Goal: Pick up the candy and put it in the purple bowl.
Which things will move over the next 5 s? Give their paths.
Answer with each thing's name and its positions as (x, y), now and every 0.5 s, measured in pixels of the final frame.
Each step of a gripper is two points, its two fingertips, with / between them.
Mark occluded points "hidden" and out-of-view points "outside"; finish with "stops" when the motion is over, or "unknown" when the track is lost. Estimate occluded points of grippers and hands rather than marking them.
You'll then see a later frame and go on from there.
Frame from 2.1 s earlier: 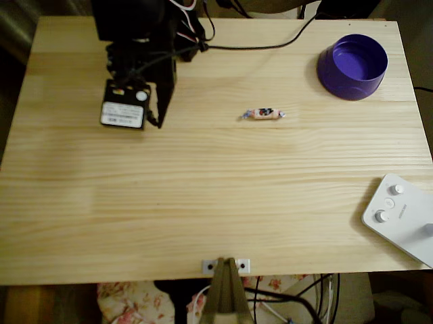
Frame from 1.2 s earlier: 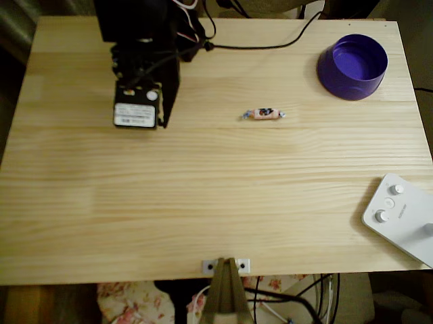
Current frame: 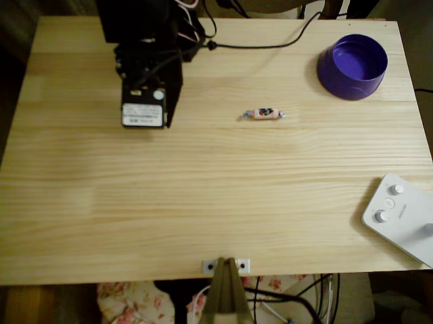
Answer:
gripper: (169, 127)/(169, 127) (170, 127)/(170, 127) (172, 124)/(172, 124) (172, 126)/(172, 126) (220, 101)/(220, 101) (259, 75)/(258, 81) (261, 85)/(256, 106) (270, 97)/(262, 120) (272, 109)/(264, 132) (263, 110)/(254, 130) (263, 111)/(259, 118)

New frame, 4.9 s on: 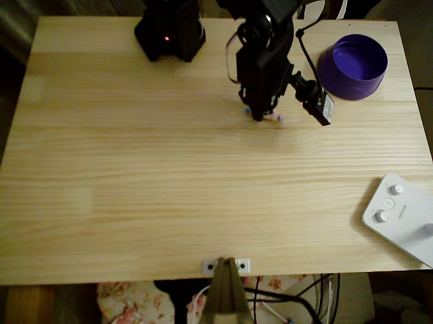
pink wrapped candy: (265, 115) (260, 110) (290, 63) (357, 14) (373, 30) (369, 46) (359, 62) (355, 69) hidden (355, 69) (355, 69)
gripper: (263, 111)/(259, 120) (260, 106)/(256, 113) (288, 61)/(283, 70) (356, 12)/(354, 22) (380, 26)/(379, 35) (374, 41)/(373, 49) (372, 45)/(369, 62) (354, 64)/(354, 65) (268, 101)/(268, 101) (170, 126)/(170, 126) (159, 122)/(159, 122)

